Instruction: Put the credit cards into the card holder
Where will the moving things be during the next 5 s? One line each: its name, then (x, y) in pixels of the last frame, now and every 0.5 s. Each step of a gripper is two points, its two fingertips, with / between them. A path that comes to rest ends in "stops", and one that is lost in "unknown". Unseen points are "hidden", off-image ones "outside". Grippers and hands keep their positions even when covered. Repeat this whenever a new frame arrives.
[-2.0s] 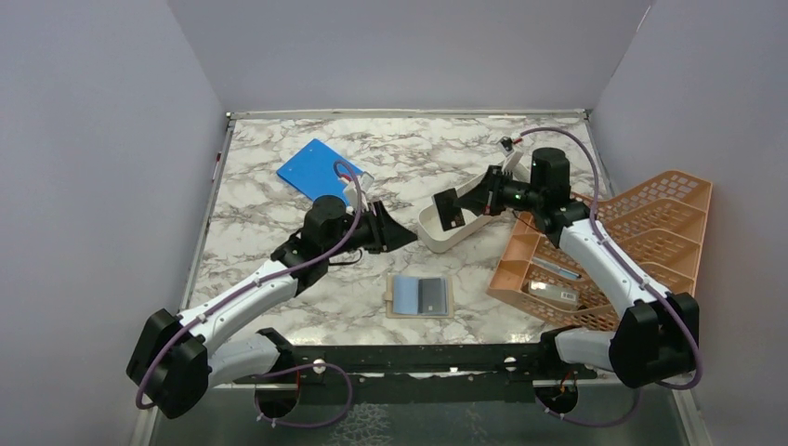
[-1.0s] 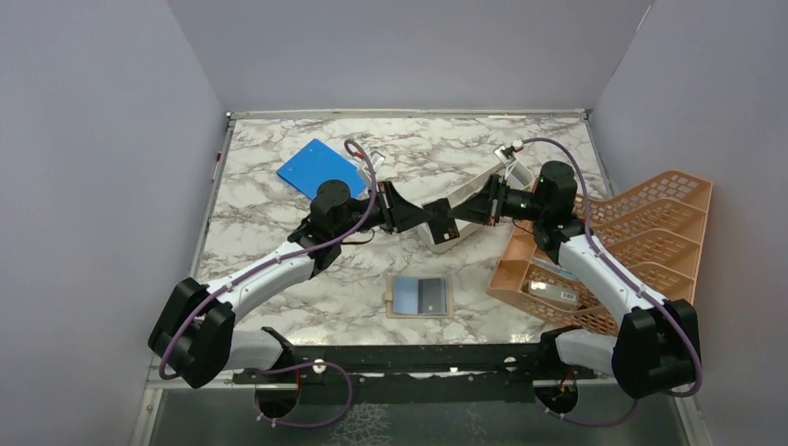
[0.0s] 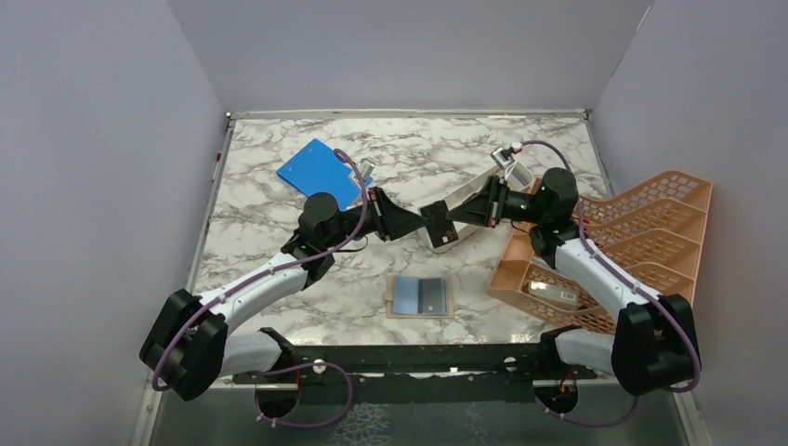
black credit card: (438, 223) (440, 222) (438, 227) (437, 228) (442, 222) (449, 206) (451, 215) (450, 222) stops
grey card with black stripe: hidden hidden hidden (434, 229) (424, 229) (413, 266) (408, 291) (411, 297) stops
robot's left gripper: (425, 218)/(427, 219) (428, 217)/(428, 217) (426, 221)/(426, 221) (423, 223)/(423, 223) (417, 223)/(417, 223) (408, 260)/(408, 260) (404, 283)/(404, 283) (407, 289)/(407, 289) stops
robot's right gripper: (448, 215)/(448, 215) (448, 213)/(448, 213) (448, 216)/(448, 216) (447, 218)/(447, 218) (451, 213)/(451, 213) (459, 199)/(459, 199) (457, 208)/(457, 208) (457, 215)/(457, 215) (467, 222)/(467, 222) (467, 239)/(467, 239) (461, 218)/(461, 218)

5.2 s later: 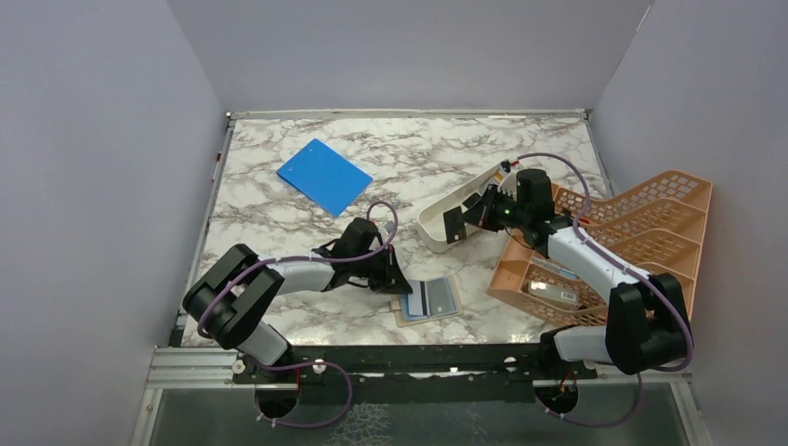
tan card holder with blue sleeves: (427, 299) (428, 299) (429, 299) (430, 298) (426, 300) (421, 302) (418, 302) (416, 300) (412, 298) stops
robot's right gripper: (461, 217)/(461, 217) (459, 211)/(459, 211) (456, 206)/(465, 209) (449, 247)/(460, 247) (447, 287)/(458, 287) (446, 297)/(454, 297) stops

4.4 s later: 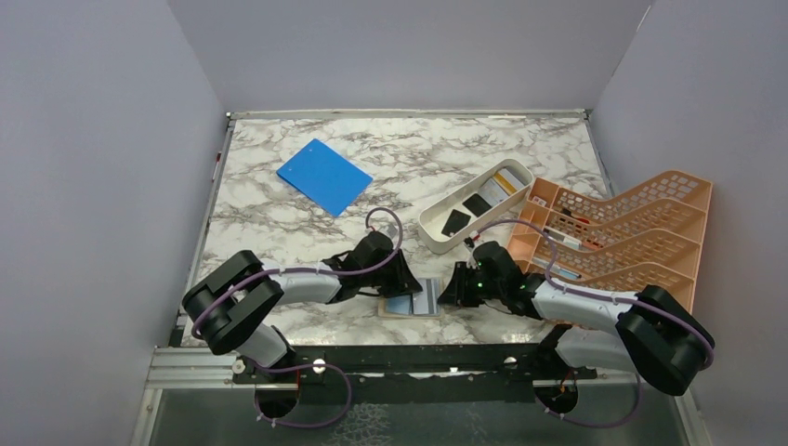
robot's left gripper: (416, 290)/(421, 288) (412, 287)/(423, 284) (415, 286)/(425, 284) (415, 286)/(426, 284) (395, 272)/(406, 270) (370, 286)/(379, 284) (377, 289)/(386, 287) (380, 293)/(386, 292) (391, 291)/(391, 291) (408, 284)/(408, 284) (413, 282)/(413, 282)
robot's right gripper: (439, 300)/(443, 300) (442, 298)/(448, 299) (439, 296)/(443, 296) (439, 294)/(444, 294) (435, 290)/(442, 290) (433, 291)/(440, 291) (433, 293)/(440, 293) (432, 295)/(439, 295) (429, 295)/(435, 295) (424, 294)/(433, 294) (431, 291)/(441, 291)

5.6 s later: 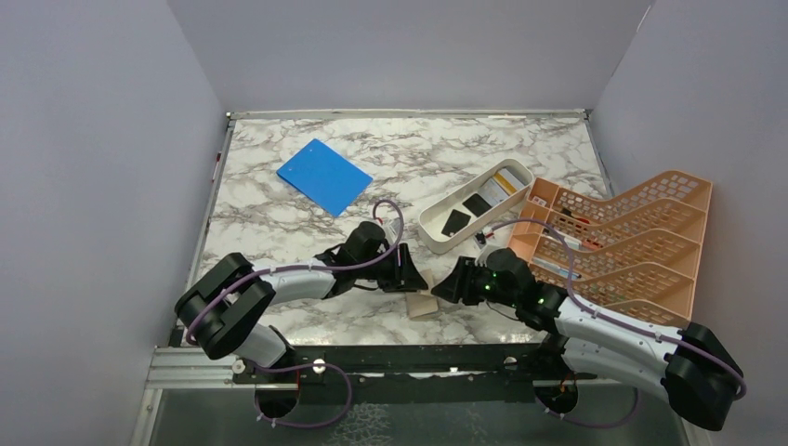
tan card holder with blue sleeves: (421, 294) (421, 297) (422, 297) (425, 297) (429, 295) (430, 293) (429, 268) (421, 249) (419, 254) (418, 260) (423, 284)
robot's left gripper: (419, 288)/(427, 286) (420, 287)/(433, 285) (416, 281)/(434, 279) (397, 294)/(415, 291) (412, 294)/(426, 291) (422, 291)/(423, 290) (421, 264)/(421, 264) (411, 253)/(411, 253) (415, 262)/(415, 262) (404, 256)/(408, 273) (390, 267)/(401, 271)
robot's right gripper: (433, 289)/(443, 290) (439, 289)/(448, 289) (436, 288)/(447, 287) (441, 293)/(449, 292) (446, 294)/(449, 294) (445, 295)/(448, 295) (441, 261)/(454, 261) (448, 244)/(458, 260) (430, 258)/(432, 262) (428, 262)/(428, 262) (434, 295)/(435, 295)

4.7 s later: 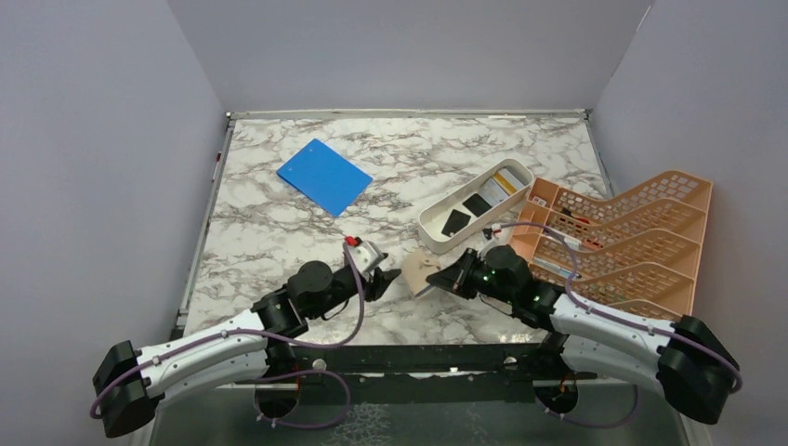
tan card holder with blue sleeves: (420, 272) (426, 292) (427, 295) stops
robot's left gripper: (389, 256)/(400, 268) (393, 282)/(403, 284) (411, 283)/(416, 284) (422, 282)/(424, 282) stops
robot's right gripper: (430, 279)/(430, 280) (433, 298)/(439, 301) (442, 300)/(455, 302) (440, 291)/(444, 291) (439, 281)/(443, 281) (439, 283)/(442, 283) (437, 288)/(441, 288) stops

